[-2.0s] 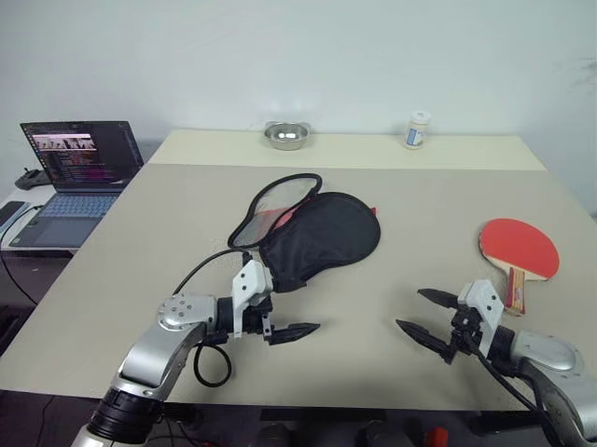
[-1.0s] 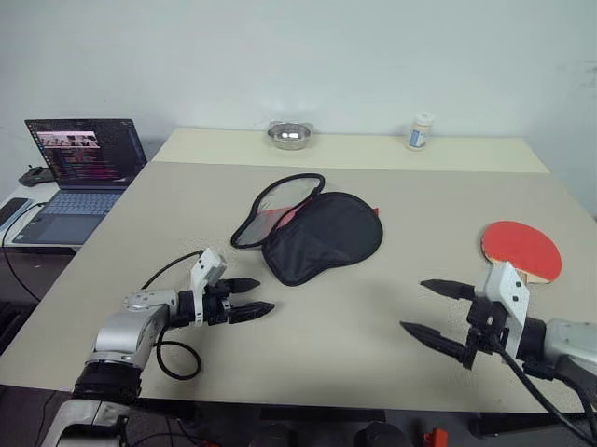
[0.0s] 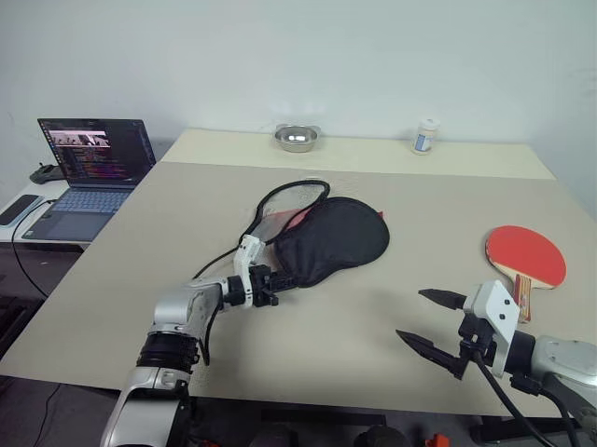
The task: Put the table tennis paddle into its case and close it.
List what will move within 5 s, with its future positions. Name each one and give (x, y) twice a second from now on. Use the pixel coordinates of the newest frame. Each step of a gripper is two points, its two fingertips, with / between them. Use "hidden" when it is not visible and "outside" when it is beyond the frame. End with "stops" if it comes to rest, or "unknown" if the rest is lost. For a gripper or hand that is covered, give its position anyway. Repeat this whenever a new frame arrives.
red and black paddle case: (320, 233) (349, 234) (367, 233) (358, 232) (356, 231) (356, 230) (356, 230) (356, 229) (369, 245) (383, 260) (387, 266)
left gripper: (295, 276)/(299, 281) (340, 276)/(344, 282) (360, 282)/(362, 289) (341, 278)/(357, 299) (285, 280)/(298, 309) (287, 276)/(298, 309) (290, 272)/(298, 308) (294, 272)/(299, 312) (305, 270)/(310, 313) (317, 268)/(320, 315) (324, 265)/(326, 311)
right gripper: (418, 291)/(396, 330) (429, 287)/(406, 327) (439, 275)/(415, 308) (413, 280)/(383, 293) (393, 277)/(368, 291) (385, 276)/(366, 287) (377, 275)/(365, 283) (370, 274)/(364, 279) (406, 285)/(401, 290) (441, 297)/(438, 301) (456, 297)/(453, 302)

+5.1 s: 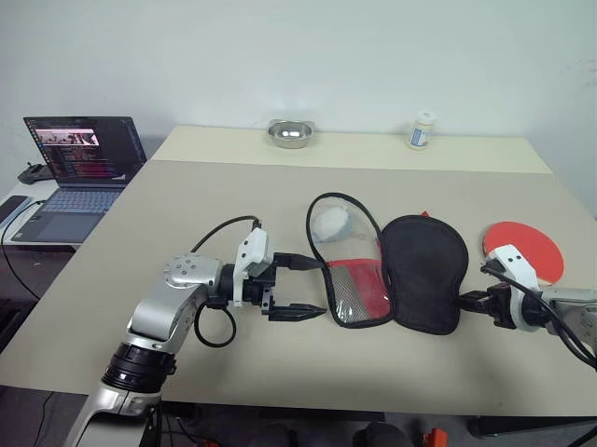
red table tennis paddle: (522, 262) (525, 264) (523, 262) (501, 251) (465, 234) (434, 224) (426, 245) (423, 254) (423, 256) stops
left gripper: (326, 264)/(327, 310) (340, 250)/(343, 299) (349, 236)/(352, 285) (348, 234)/(351, 283) (345, 236)/(349, 283) (343, 237)/(347, 284) (344, 238)/(348, 284) (344, 239)/(348, 285) (342, 240)/(347, 287) (337, 240)/(343, 286) (321, 241)/(328, 274)
right gripper: (458, 297)/(455, 302) (547, 263)/(507, 265) (533, 274)/(506, 279) (508, 269)/(484, 275) (477, 257)/(457, 263) (449, 251)/(432, 257) (438, 272)/(422, 278) (435, 282)/(418, 286) (435, 282)/(416, 287) (438, 279)/(406, 287) (450, 270)/(418, 290)

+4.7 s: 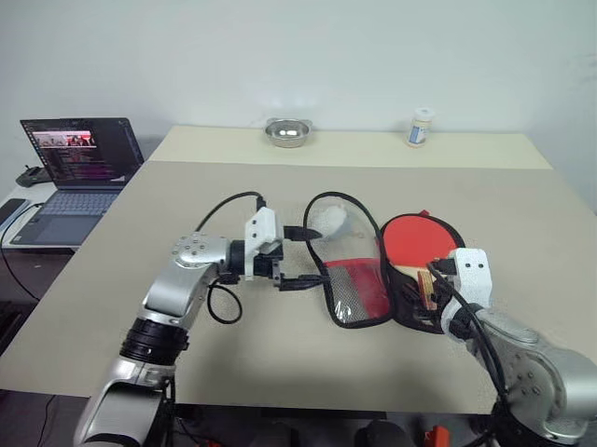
red and black paddle case: (388, 266) (390, 267) (392, 267) (420, 268) (431, 271) (426, 271) (426, 270) (423, 269) (392, 272) (353, 290) (359, 304)
red table tennis paddle: (421, 258) (425, 260) (429, 261) (431, 262) (430, 262) (426, 261) (425, 260) (421, 260) (390, 263) (352, 278) (358, 291)
blue and white plush keychain: (331, 222) (334, 222) (337, 222) (341, 219) (341, 218) (338, 218) (338, 218) (336, 219) (321, 219) (298, 225) (300, 232)
left gripper: (323, 235)/(331, 278) (320, 244)/(326, 270) (318, 254)/(321, 262) (380, 250)/(382, 255) (385, 243)/(387, 247) (345, 248)/(346, 252) (342, 248)/(343, 252) (335, 251)/(336, 256) (322, 264)/(323, 268) (311, 279)/(311, 283) (310, 285)/(310, 290)
right gripper: (436, 277)/(400, 288) (459, 266)/(430, 291) (483, 255)/(460, 295) (510, 250)/(484, 289) (506, 257)/(476, 284) (488, 275)/(456, 286) (469, 278)/(444, 284) (450, 281)/(435, 284) (411, 284)/(406, 289) (376, 300)/(369, 305) (392, 315)/(382, 320)

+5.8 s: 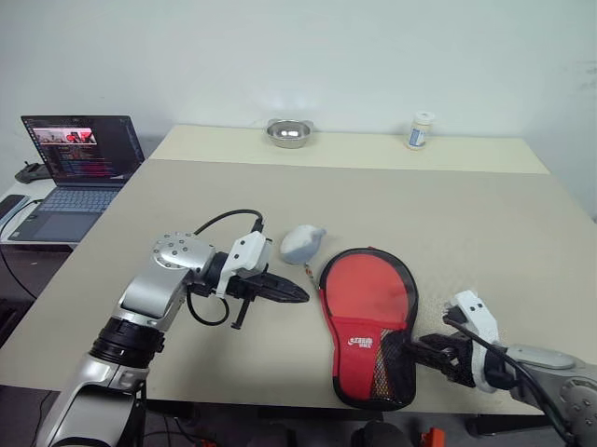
blue and white plush keychain: (302, 244) (302, 244) (304, 243) (304, 243) (307, 243) (313, 243) (331, 229) (379, 217) (432, 231) (446, 242) (447, 255)
left gripper: (309, 295)/(309, 300) (307, 288)/(307, 291) (303, 219)/(312, 257) (296, 219)/(308, 251) (299, 224)/(313, 253) (309, 232)/(320, 253) (328, 224)/(335, 235) (379, 214)/(383, 223) (431, 225)/(432, 237) (439, 235)/(438, 248) (439, 244)/(438, 261)
right gripper: (419, 338)/(403, 345) (404, 281)/(385, 313) (378, 294)/(357, 326) (374, 284)/(353, 313) (371, 279)/(348, 306) (366, 279)/(343, 306) (364, 279)/(340, 306) (364, 282)/(341, 312) (362, 286)/(340, 318) stops

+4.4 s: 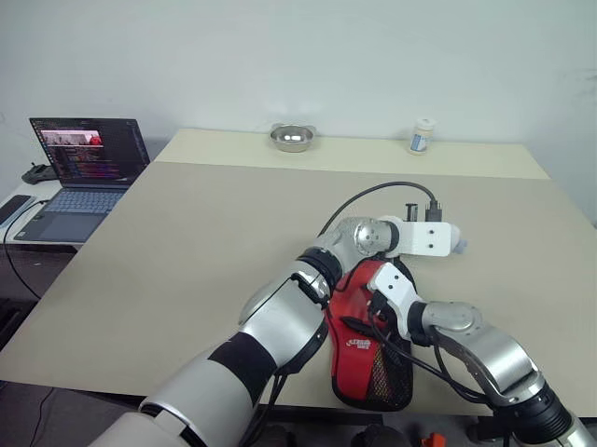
red and black paddle case: (369, 329) (368, 329) (368, 329) (365, 327) (370, 328) (373, 328) (373, 328) (373, 328) (374, 328) (382, 333) (394, 345)
red table tennis paddle: (368, 315) (367, 315) (366, 315) (363, 313) (368, 314) (371, 313) (371, 313) (371, 313) (373, 314) (380, 319) (393, 330)
blue and white plush keychain: (446, 239) (448, 253) (444, 263) (430, 247) (430, 237) (431, 236) (431, 236) (429, 235) (437, 245) (470, 300) (488, 399)
left gripper: (438, 233)/(438, 245) (439, 245)/(438, 258) (439, 239)/(435, 273) (431, 218)/(434, 261) (393, 221)/(395, 260) (374, 266)/(373, 306) (376, 277)/(375, 317) (379, 276)/(379, 316) (381, 273)/(382, 313) (386, 278)/(388, 318) (396, 285)/(399, 327)
right gripper: (362, 286)/(340, 318) (360, 286)/(339, 318) (359, 286)/(338, 318) (355, 285)/(334, 316) (370, 276)/(346, 307) (438, 247)/(410, 278) (441, 235)/(418, 259) (427, 230)/(413, 248) (431, 241)/(426, 251) (468, 294)/(466, 306) (489, 392)/(486, 408)

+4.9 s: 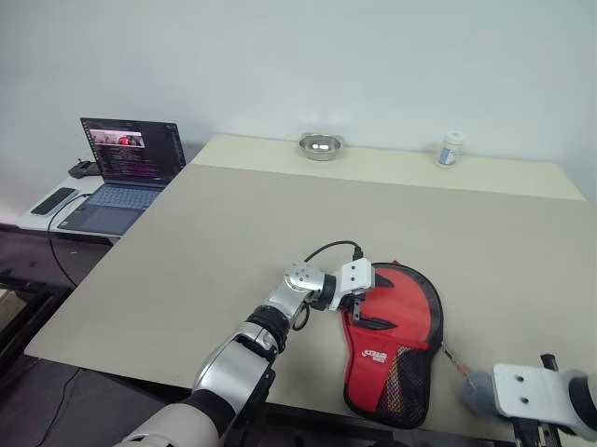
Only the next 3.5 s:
red and black paddle case: (392, 343) (401, 352) (407, 358) (408, 362) (409, 363) (409, 362) (407, 360) (402, 353)
red table tennis paddle: (391, 328) (400, 336) (406, 342) (408, 346) (408, 347) (408, 346) (406, 344) (400, 336)
blue and white plush keychain: (487, 395) (491, 418) (489, 434) (480, 442) hidden hidden hidden hidden
left gripper: (395, 285)/(397, 326) (403, 288)/(405, 329) (412, 291)/(415, 333) (421, 297)/(423, 339) (423, 298)/(425, 340) (423, 296)/(425, 339) (415, 294)/(416, 337) (382, 288)/(381, 330)
right gripper: (488, 387)/(485, 403) (493, 411)/(489, 427) (490, 428)/(486, 441) (482, 439)/(479, 445) outside outside (479, 380)/(468, 424) (479, 297)/(458, 336)

